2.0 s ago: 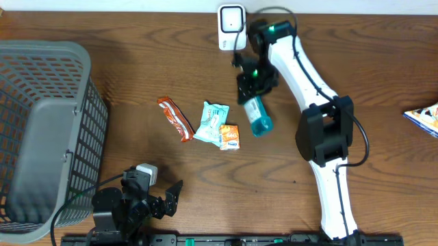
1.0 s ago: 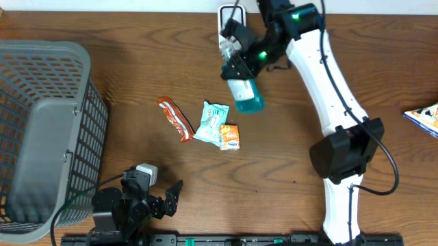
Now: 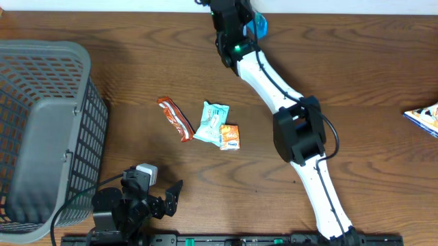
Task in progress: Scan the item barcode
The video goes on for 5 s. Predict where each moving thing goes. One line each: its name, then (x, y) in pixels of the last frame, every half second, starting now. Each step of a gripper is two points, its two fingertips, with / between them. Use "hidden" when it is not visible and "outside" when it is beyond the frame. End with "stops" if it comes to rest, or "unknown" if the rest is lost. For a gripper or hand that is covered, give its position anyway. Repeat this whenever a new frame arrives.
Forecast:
teal mouthwash bottle: (250, 22) (312, 43) (373, 64) hidden hidden (420, 100) stops
robot's right gripper: (238, 1)/outside (253, 12)/(258, 6) (375, 50)/(384, 46) (418, 81)/outside (380, 27)/(416, 39) (251, 78)/(285, 85) (271, 116)/(311, 124) (243, 112)/(256, 130) (227, 135)/(235, 152) (229, 142)/(234, 154) (234, 143)/(234, 143)

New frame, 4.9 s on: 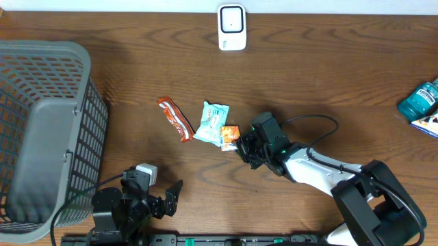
small orange tissue pack: (230, 138) (226, 144) (224, 161) (235, 202) (239, 173) (236, 99) (242, 42) (247, 16) (304, 18) (361, 20) (377, 46)
robot's right gripper: (234, 142)/(236, 147) (232, 147)/(232, 147) (233, 165)/(233, 165) (245, 206)/(245, 206) (246, 173)/(246, 173) (245, 94)/(245, 94) (251, 38)/(251, 38) (246, 15)/(246, 15) (251, 17)/(251, 17) (375, 22)/(375, 22) (419, 77)/(430, 83)

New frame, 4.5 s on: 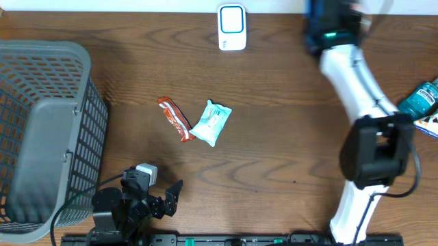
small orange tissue pack: (361, 20) (377, 46) (394, 71) (404, 86) stops
light blue wipes packet: (211, 123) (211, 123) (211, 123) (211, 123) (211, 123) (213, 125) (215, 126) (213, 127) (217, 129) (235, 141) (254, 152)
robot's right gripper: (375, 22)/(375, 22) (419, 77)/(430, 83) (363, 26)/(392, 44) (220, 77)/(234, 76) (189, 126)/(195, 124) (233, 141)/(241, 135) (208, 119)/(228, 128) (203, 125)/(220, 140) (211, 125)/(219, 134) (245, 143)/(245, 143) (271, 163)/(273, 165)

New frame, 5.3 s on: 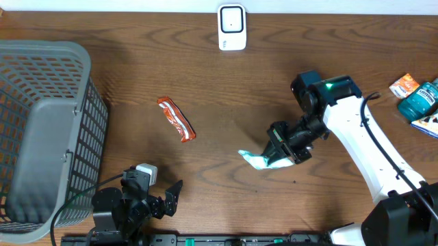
light blue wipes packet: (266, 159) (248, 130) (245, 122) (246, 120) (248, 119) (231, 90) (228, 55) (226, 35) (227, 42) (307, 69) (380, 115)
robot's right gripper: (263, 163)/(264, 164) (243, 126)/(244, 127) (235, 123)/(235, 124) (242, 117)/(242, 118) (247, 118)/(247, 119) (229, 97)/(229, 97) (230, 57)/(231, 57) (224, 30)/(224, 30) (218, 42)/(218, 43) (326, 64)/(327, 64) (402, 123)/(402, 123)

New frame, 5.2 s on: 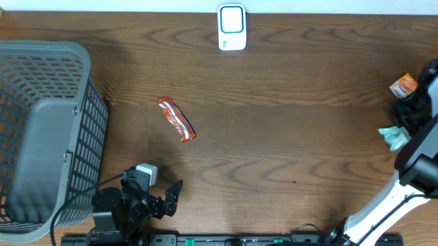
light blue wipes packet: (396, 137) (401, 142) stops
robot's right gripper: (404, 128)/(414, 139) (410, 83)/(431, 119) (340, 97)/(373, 124) (292, 113)/(324, 131) (255, 131)/(283, 145) (236, 127)/(262, 137) (221, 126)/(247, 130) (189, 132)/(214, 127) (167, 128)/(188, 116) (191, 134)/(194, 132) (232, 128)/(250, 119)

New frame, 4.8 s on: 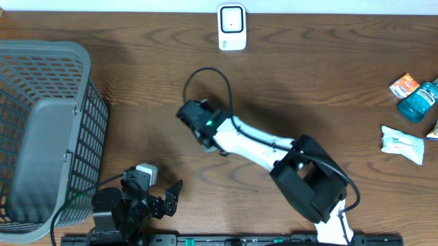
red candy bar: hidden hidden hidden (221, 132) (221, 132) (219, 134) (215, 137) (220, 131) (217, 117) (210, 98) (203, 68)
robot's right gripper: (218, 133)/(218, 133) (234, 102)/(241, 100) (232, 124)/(232, 124) (213, 127)/(225, 123) (210, 123)/(225, 115) (212, 134)/(224, 128) (212, 136)/(213, 135) (220, 134)/(220, 134) (215, 109)/(215, 109) (210, 104)/(210, 104) (201, 71)/(201, 71)

